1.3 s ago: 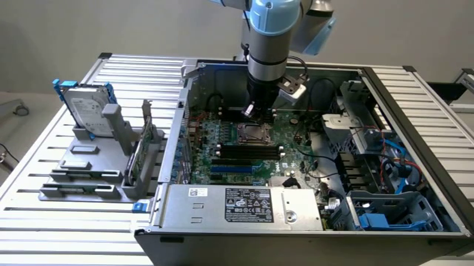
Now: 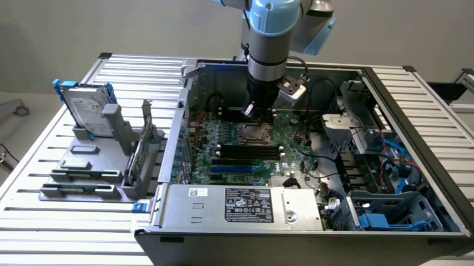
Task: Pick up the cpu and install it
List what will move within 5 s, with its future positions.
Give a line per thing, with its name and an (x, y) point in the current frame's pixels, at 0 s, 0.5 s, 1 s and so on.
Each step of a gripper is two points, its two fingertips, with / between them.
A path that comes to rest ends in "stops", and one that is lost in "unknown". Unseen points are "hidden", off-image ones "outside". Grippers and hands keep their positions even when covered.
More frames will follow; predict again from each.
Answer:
gripper: (260, 121)/(260, 121) (260, 119)/(260, 118) (260, 117)/(260, 117) (260, 118)/(260, 118) (260, 119)/(260, 119) (261, 121)/(261, 121) (261, 124)/(261, 124) (259, 127)/(259, 127) (254, 128)/(254, 128) stops

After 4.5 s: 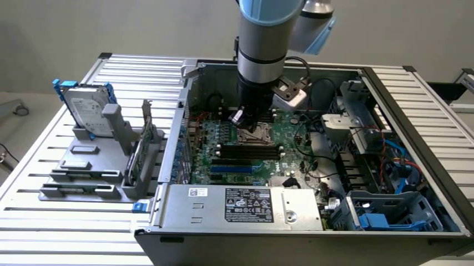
gripper: (251, 129)/(252, 129) (252, 129)/(252, 129) (251, 132)/(251, 131) (247, 132)/(248, 132) (245, 132)/(245, 132) (243, 132)/(243, 132) (242, 133)/(242, 132) (241, 134)/(241, 134) (239, 135)/(240, 134) (238, 135)/(238, 135) (236, 136)/(236, 136)

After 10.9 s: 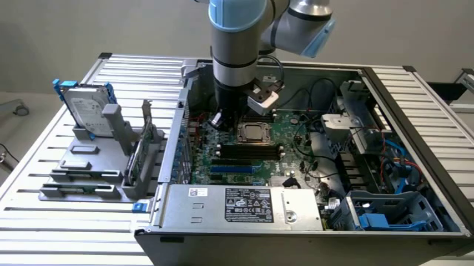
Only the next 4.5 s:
gripper: (233, 132)/(233, 132) (233, 131)/(233, 130) (232, 129)/(232, 129) (231, 128)/(231, 128) (230, 128)/(230, 128) (229, 127)/(229, 127) (229, 126)/(229, 126) (229, 124)/(229, 123) stops

